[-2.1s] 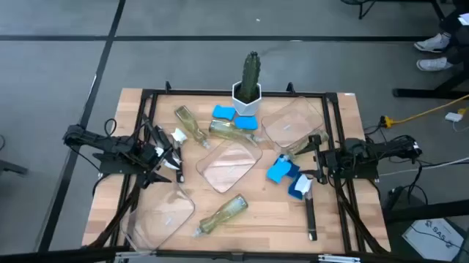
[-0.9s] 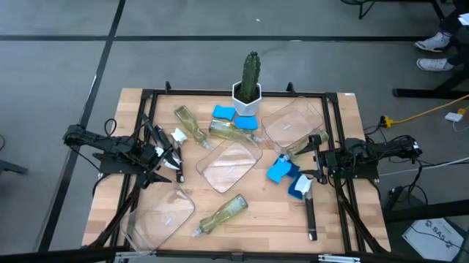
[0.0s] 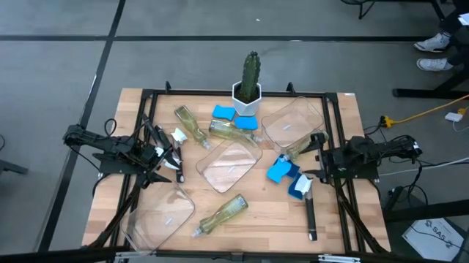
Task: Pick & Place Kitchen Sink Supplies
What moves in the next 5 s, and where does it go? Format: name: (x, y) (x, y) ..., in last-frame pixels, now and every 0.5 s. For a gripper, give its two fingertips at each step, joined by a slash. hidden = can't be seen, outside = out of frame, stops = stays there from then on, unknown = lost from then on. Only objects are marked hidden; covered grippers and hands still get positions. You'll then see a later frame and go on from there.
blue sponge: (278, 170) (278, 170) (278, 170) (278, 170) (278, 171) (277, 170) (275, 169) (272, 168) (271, 152) (280, 123) (288, 117)
black-handled dish brush: (309, 207) (309, 207) (309, 207) (309, 207) (310, 206) (314, 204) (315, 203) stops
robot's right gripper: (303, 173)/(299, 155) (298, 162)/(296, 145) (289, 174)/(286, 158) (283, 181)/(279, 165) (280, 184)/(275, 170) (279, 180)/(274, 170) (276, 176)/(276, 174) (272, 177)/(272, 176) (267, 152)/(267, 151) (278, 123)/(279, 123) (289, 118)/(290, 117)

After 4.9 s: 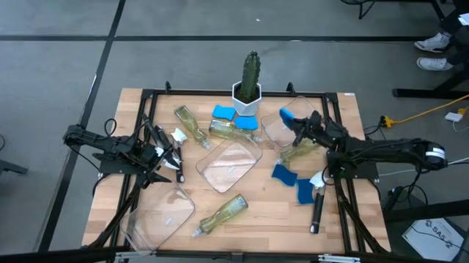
blue sponge: (288, 118) (290, 117) (290, 117) (282, 136) stops
robot's right gripper: (287, 118)/(288, 117) (290, 117)/(291, 116) (289, 117)/(291, 115) (288, 118)/(292, 114) (287, 119)/(292, 115) (278, 133)/(281, 126) (275, 156)/(275, 148) (273, 169)/(272, 161) (274, 180)/(273, 171) (276, 180)/(275, 172) (272, 175)/(272, 175)

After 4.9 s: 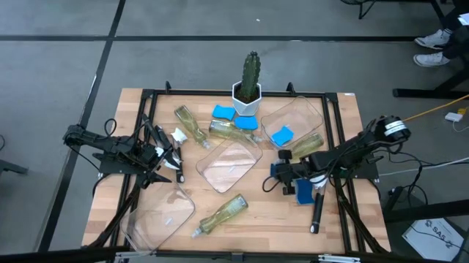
blue sponge: (283, 172) (278, 175) (277, 172) (280, 144) (292, 120) (298, 115) (279, 127) (276, 130) stops
robot's right gripper: (273, 176)/(273, 174) (270, 180)/(270, 179) (272, 179)/(272, 179) (276, 145)/(276, 145) (289, 116)/(290, 115) (295, 114)/(295, 114) (292, 115)/(298, 109) (287, 119)/(298, 107) (280, 125)/(289, 112) (276, 152)/(279, 139) (280, 174)/(279, 159)

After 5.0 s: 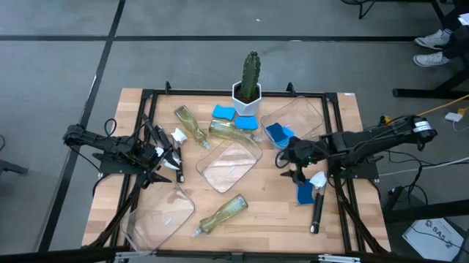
robot's left gripper: (181, 169)/(172, 182) (181, 169)/(172, 182) (181, 169)/(172, 182) (181, 169)/(172, 182) (181, 170)/(172, 182) (183, 158)/(177, 173) (181, 130)/(186, 142) (187, 136)/(190, 148) (189, 133)/(191, 143) stops
robot's right gripper: (280, 174)/(279, 159) (281, 175)/(281, 160) (277, 175)/(281, 162) (275, 177)/(280, 165) (276, 179)/(280, 167) (275, 179)/(279, 167) (275, 179)/(280, 167) (281, 185)/(285, 173) (283, 184)/(288, 173) (289, 192)/(297, 183) (296, 190)/(306, 181)

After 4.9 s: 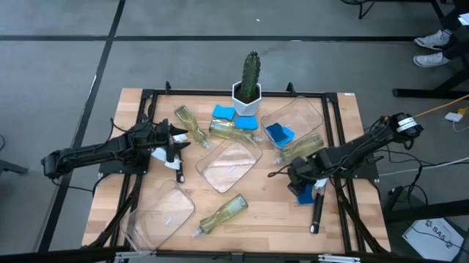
blue sponge: (305, 191) (304, 191) (303, 191) (298, 190) (289, 192) (274, 166) (272, 147) (277, 132) hidden hidden hidden
robot's right gripper: (295, 190)/(305, 181) (297, 192)/(305, 180) (296, 189)/(301, 181) (294, 187)/(295, 185) (283, 188)/(284, 187) (267, 168)/(268, 167) (273, 129)/(274, 127) (284, 114)/(286, 113) (291, 115)/(296, 112) (281, 118)/(293, 110) (266, 126)/(276, 115)

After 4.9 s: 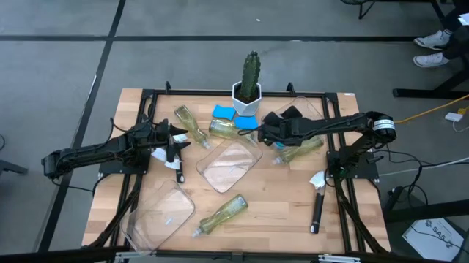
robot's right gripper: (270, 124)/(280, 114) (259, 141)/(261, 126) (258, 153)/(257, 138) (269, 158)/(267, 144) (280, 165)/(276, 151) (278, 165)/(274, 154) (272, 161)/(272, 160) (266, 167)/(266, 167) (265, 169)/(264, 164) (271, 175)/(267, 162) (273, 176)/(268, 165)

